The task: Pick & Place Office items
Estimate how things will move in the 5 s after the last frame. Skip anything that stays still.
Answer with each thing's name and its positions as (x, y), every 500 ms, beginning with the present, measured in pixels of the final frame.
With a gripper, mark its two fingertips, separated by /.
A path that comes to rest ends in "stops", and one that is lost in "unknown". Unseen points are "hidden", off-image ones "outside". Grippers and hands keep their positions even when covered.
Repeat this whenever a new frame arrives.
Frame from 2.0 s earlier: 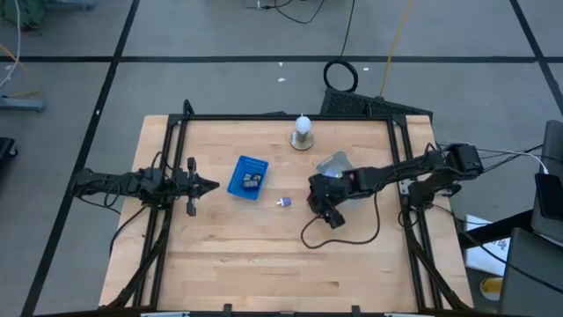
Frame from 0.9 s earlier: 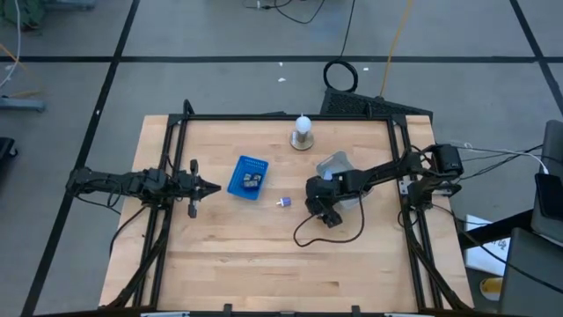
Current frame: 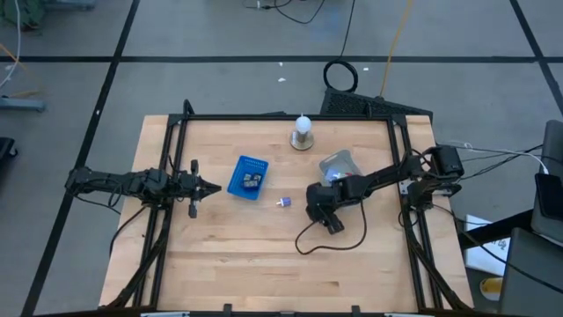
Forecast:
red plug adapter: hidden hidden (323, 206) (353, 186) (359, 185) (357, 178) (349, 181) (341, 186) hidden (341, 192) (341, 192)
robot's right gripper: (316, 221)/(311, 210) (309, 226)/(303, 215) (318, 216)/(312, 203) (350, 191)/(348, 176) (358, 192)/(357, 177) (356, 182)/(357, 168) (337, 180)/(339, 167) (338, 187)/(339, 176) (338, 189)/(339, 177) (337, 187)/(339, 171) (371, 168)/(371, 162)

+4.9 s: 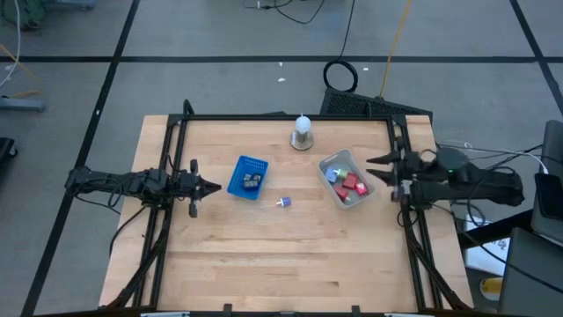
robot's right gripper: (364, 169)/(365, 160) (365, 174)/(365, 172) (356, 181)/(356, 181) (352, 181)/(352, 181) (320, 183)/(321, 179) (295, 202)/(294, 183) (288, 205)/(287, 186) (285, 210)/(283, 191) (285, 209)/(283, 191) (285, 210)/(284, 193) (283, 208)/(282, 197)

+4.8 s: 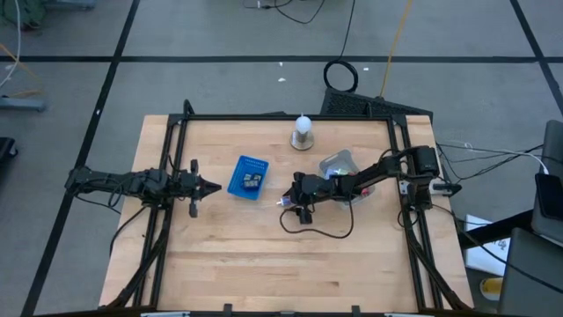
purple plug adapter: (284, 202) (286, 201) (297, 196) (333, 181) (341, 184) stops
robot's left gripper: (221, 187)/(221, 188) (221, 187)/(221, 188) (221, 187)/(221, 188) (220, 184)/(220, 185) (220, 184)/(220, 185) (220, 184)/(220, 185) (216, 179)/(216, 180) (213, 176)/(213, 176) stops
robot's right gripper: (283, 209)/(282, 196) (284, 206)/(283, 199) (292, 200)/(291, 193) (334, 181)/(334, 175) (343, 187)/(344, 181) (342, 189)/(344, 178) (343, 189)/(344, 175) (357, 177)/(357, 176) (353, 181)/(353, 181) stops

